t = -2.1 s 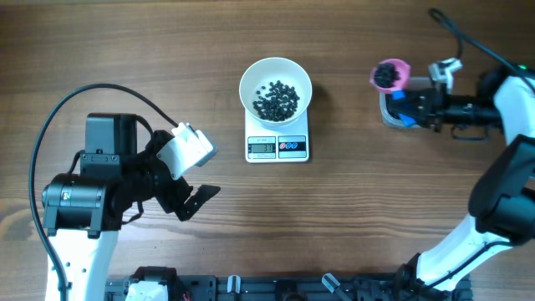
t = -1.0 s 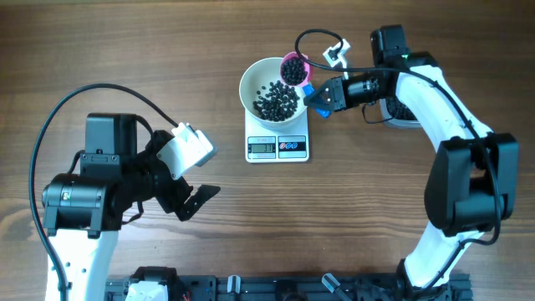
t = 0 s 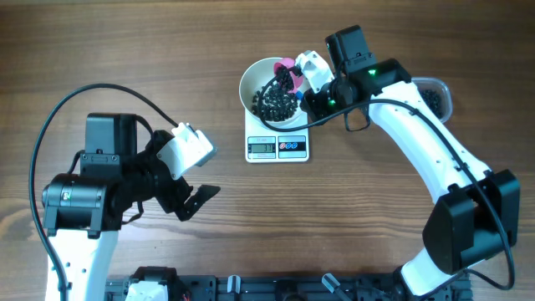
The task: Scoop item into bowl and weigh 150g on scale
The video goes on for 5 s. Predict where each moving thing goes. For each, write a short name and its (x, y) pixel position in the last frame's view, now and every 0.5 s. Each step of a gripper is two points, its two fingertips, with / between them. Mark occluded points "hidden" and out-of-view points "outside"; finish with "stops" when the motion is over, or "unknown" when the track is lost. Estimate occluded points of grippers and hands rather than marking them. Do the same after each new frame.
pink scoop with blue handle: (292, 82) (294, 84) (295, 68) (299, 64) (303, 61) (359, 55) (418, 83) (422, 98) (420, 97) (418, 92) (418, 91)
robot's right gripper: (305, 105)/(306, 105) (309, 110)/(309, 109) (311, 92)/(312, 91) (309, 91)/(310, 90) (304, 93)/(305, 92) (364, 81)/(365, 81) (415, 117)/(416, 117) (412, 130)/(413, 131) (413, 114)/(414, 114) (406, 114)/(407, 114) (405, 114)/(406, 114)

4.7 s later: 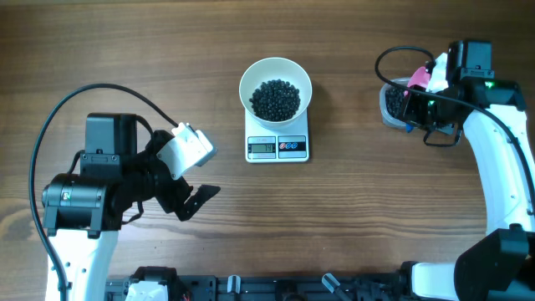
pink scoop with blue handle: (417, 90) (419, 91) (415, 95) (427, 102) (431, 108) (424, 110) stops
robot's right gripper: (405, 114)/(406, 114) (404, 114)/(405, 114) (399, 117)/(400, 118) (406, 128)/(407, 128) (428, 127)/(430, 127) (420, 125)/(436, 126) (424, 91)/(460, 114) (428, 121)/(441, 163) (419, 133)/(420, 170) (419, 127)/(416, 155) (416, 121)/(413, 143)

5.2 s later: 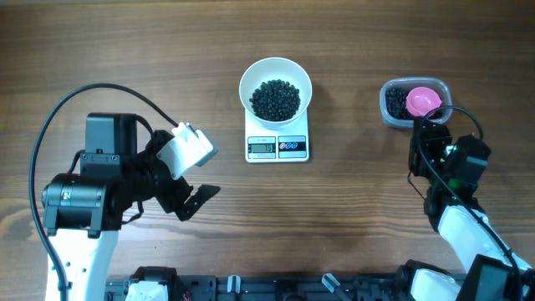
pink scoop with blue handle: (424, 110) (424, 110) (424, 110) (424, 109) (424, 109) (429, 106) (438, 102) (446, 97) (471, 83) (446, 87) (431, 105)
robot's right gripper: (417, 119)/(414, 138) (421, 121)/(418, 137) (422, 124)/(420, 135) (423, 126)/(421, 137) (426, 120)/(424, 131) (425, 124)/(425, 125) (421, 124)/(421, 124) (439, 127)/(439, 128) (478, 97)/(478, 98) (455, 93)/(456, 93) (438, 99)/(439, 99)

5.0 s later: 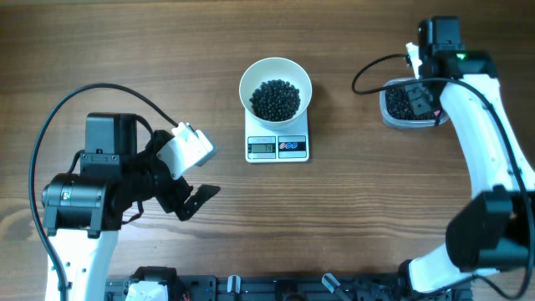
pink scoop with blue handle: (431, 105) (417, 107) (421, 107) (424, 106) (423, 106) (424, 107) (427, 106) (430, 102) (434, 99) (432, 83) (385, 72)
robot's right gripper: (438, 99)/(439, 99) (423, 99)/(424, 99) (415, 105)/(416, 104) (418, 107)/(419, 107) (435, 109)/(436, 110) (432, 115)/(433, 115) (435, 115)/(435, 115) (452, 117)/(452, 117) (454, 113)/(455, 113) (453, 96)/(453, 97) (401, 82)/(401, 82)

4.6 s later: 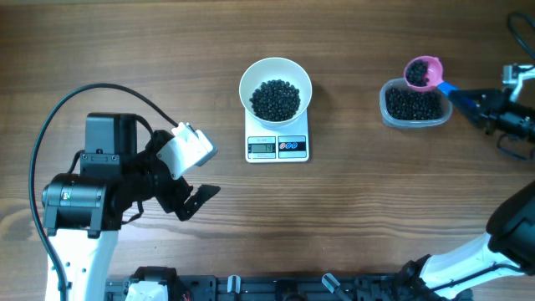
pink scoop with blue handle: (431, 79) (373, 70) (324, 63) (309, 67) (298, 69) (298, 67) (299, 68) (299, 68) (295, 66) (294, 60) (308, 37)
robot's right gripper: (449, 94)/(449, 94) (388, 79)/(388, 80) (342, 72)/(342, 73) (320, 74)/(320, 74) (319, 78)/(319, 77) (322, 73)/(323, 72) (319, 78)/(319, 78) (317, 83)/(318, 82) (308, 83)/(309, 82) (308, 67)/(308, 66) (329, 44)/(329, 44)

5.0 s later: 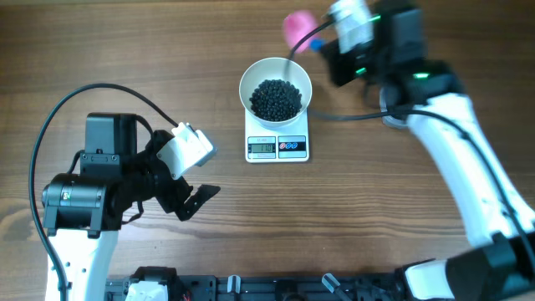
pink scoop with blue handle: (308, 37) (351, 60) (394, 84) (427, 103) (416, 105) (409, 106) (412, 108) (420, 106) (427, 103) (434, 99) (433, 94)
robot's right gripper: (329, 44)/(329, 44) (428, 92)/(429, 92) (437, 100)/(438, 100) (435, 94)/(436, 94) (407, 104)/(407, 103) (410, 111)/(410, 111) (426, 114)/(427, 114) (426, 118)/(427, 118) (442, 117)/(442, 117) (456, 114)/(456, 114) (452, 110)/(452, 111)

